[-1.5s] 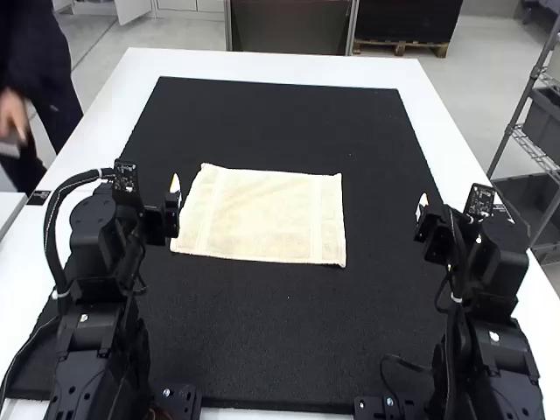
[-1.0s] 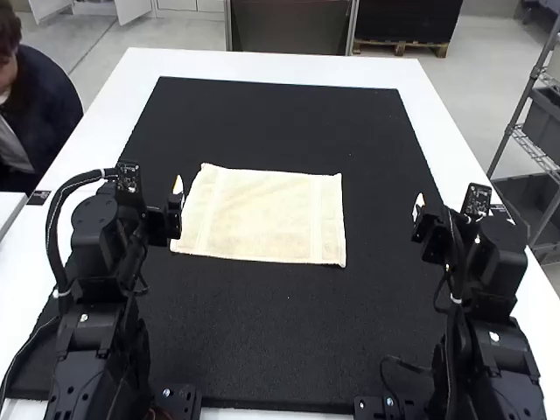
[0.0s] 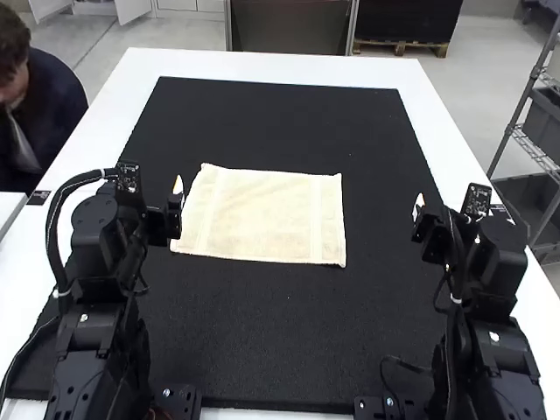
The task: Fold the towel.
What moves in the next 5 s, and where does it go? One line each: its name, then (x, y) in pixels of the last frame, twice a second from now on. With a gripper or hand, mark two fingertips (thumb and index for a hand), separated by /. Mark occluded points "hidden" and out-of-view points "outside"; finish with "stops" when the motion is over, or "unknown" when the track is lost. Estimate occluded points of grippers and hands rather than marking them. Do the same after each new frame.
robot's left gripper: (134, 177)/(178, 180) (134, 177)/(178, 180) (134, 177)/(178, 180) (134, 177)/(178, 180) (112, 129)/(161, 132) (119, 110)/(164, 110) (122, 143)/(164, 141) (146, 163)/(184, 164) (161, 161)/(194, 162) (168, 165)/(199, 165) (173, 164)/(202, 165)
robot's right gripper: (422, 196)/(465, 202) (422, 196)/(465, 202) (422, 196)/(465, 202) (422, 196)/(465, 202) (430, 155)/(478, 152) (423, 98)/(465, 98) (416, 135)/(455, 135) (378, 180)/(411, 175) (347, 183)/(376, 178) (339, 180)/(366, 177) (330, 183)/(355, 181)

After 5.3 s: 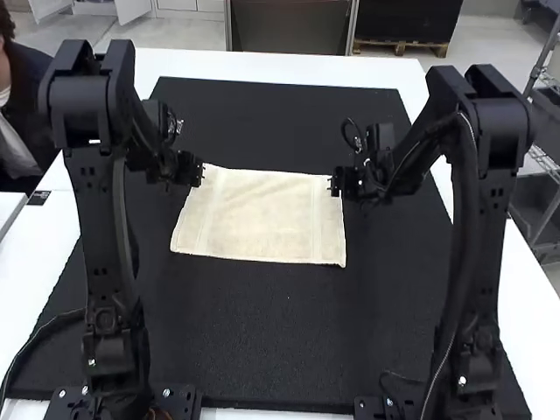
cream towel: (262, 216) (262, 216) (262, 216) (262, 216) (261, 214) (260, 213) (259, 213) (258, 218) (255, 222) (252, 228) (252, 236)
robot's left gripper: (174, 170)/(203, 171) (183, 169)/(211, 171) (185, 176)/(210, 178) (198, 176)/(198, 176) (199, 173)/(199, 173) (197, 174)/(197, 174) (183, 172)/(183, 172) (181, 173)/(181, 173) (167, 187)/(167, 187) (164, 200)/(164, 200) (165, 216)/(165, 216)
robot's right gripper: (328, 183)/(353, 181) (326, 179)/(350, 177) (326, 176)/(348, 175) (337, 176)/(337, 176) (336, 177)/(336, 177) (335, 174)/(335, 174) (340, 168)/(340, 168) (342, 178)/(342, 178) (343, 191)/(343, 191) (345, 207)/(345, 207) (346, 216)/(346, 216)

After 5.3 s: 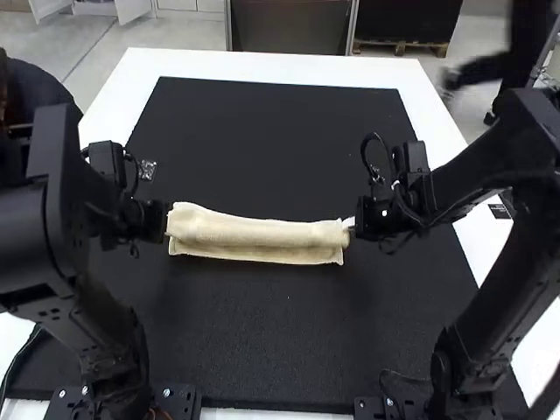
cream towel: (253, 239) (251, 241) (251, 241) (251, 241) (251, 241) (251, 241) (250, 241) (249, 240) (244, 237) (231, 238) (223, 237)
human hand: outside outside outside outside outside outside outside outside (14, 38)/(19, 49) (4, 51)/(7, 65) (2, 42)/(4, 56)
robot's left gripper: (164, 219)/(166, 219) (141, 205)/(177, 208) (139, 201)/(176, 203) (138, 199)/(175, 200) (138, 203)/(175, 201) (136, 192)/(174, 190) (137, 193)/(175, 190) (125, 189)/(164, 183) (101, 192)/(141, 181) (88, 196)/(129, 182) (83, 198)/(125, 183)
robot's right gripper: (344, 221)/(347, 221) (341, 215)/(365, 219) (335, 226)/(357, 233) (336, 219)/(359, 223) (326, 233)/(348, 232) (325, 238)/(347, 237) (331, 243)/(331, 243) (328, 230)/(328, 230) (308, 213)/(308, 213) (265, 217)/(265, 217) (230, 220)/(230, 220)

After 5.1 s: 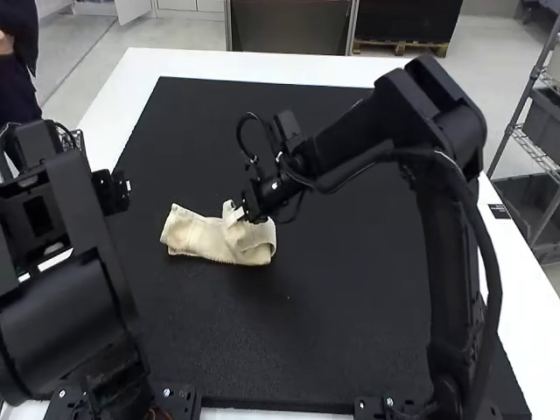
cream towel: (221, 237) (214, 234) (208, 235) stops
robot's left gripper: (83, 198)/(125, 183) (82, 197)/(124, 182) (82, 196)/(124, 181) (82, 195)/(124, 180) (81, 194)/(123, 179) (83, 198)/(125, 183) (82, 197)/(124, 182) (82, 196)/(124, 181) (88, 180)/(129, 166) (133, 130)/(170, 118) (127, 84)/(168, 73)
robot's right gripper: (227, 220)/(227, 220) (209, 215)/(209, 215) (188, 216)/(189, 216) (175, 216)/(183, 213) (191, 205)/(191, 205) (189, 215)/(189, 215) (192, 234)/(192, 234) (193, 240)/(193, 240) (199, 147)/(199, 147) (262, 74)/(262, 74) (324, 30)/(324, 30)

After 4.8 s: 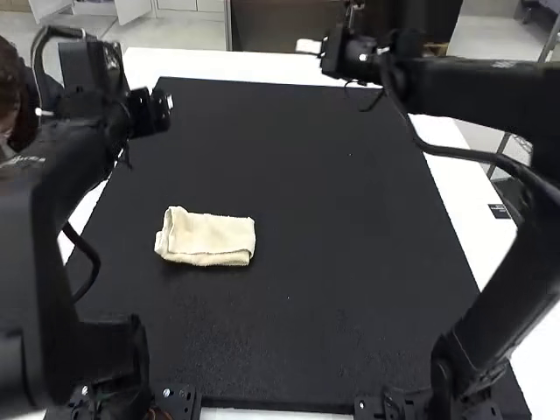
robot's left gripper: (130, 108)/(168, 95) (115, 76)/(159, 65) (90, 68)/(142, 56) (77, 65)/(134, 53) (64, 55)/(126, 44) (48, 42)/(116, 34) (79, 71)/(142, 78) (109, 97)/(162, 107) (120, 161)/(165, 161) (107, 178)/(155, 179) (107, 175)/(155, 178)
robot's right gripper: (301, 39)/(301, 39) (352, 47)/(352, 47) (390, 49)/(390, 49) (419, 47)/(419, 47) (457, 46)/(458, 46) (469, 43)/(489, 35) (446, 84)/(499, 78) (417, 133)/(465, 125) (411, 176)/(453, 177) (407, 197)/(448, 197) (407, 197)/(448, 197)

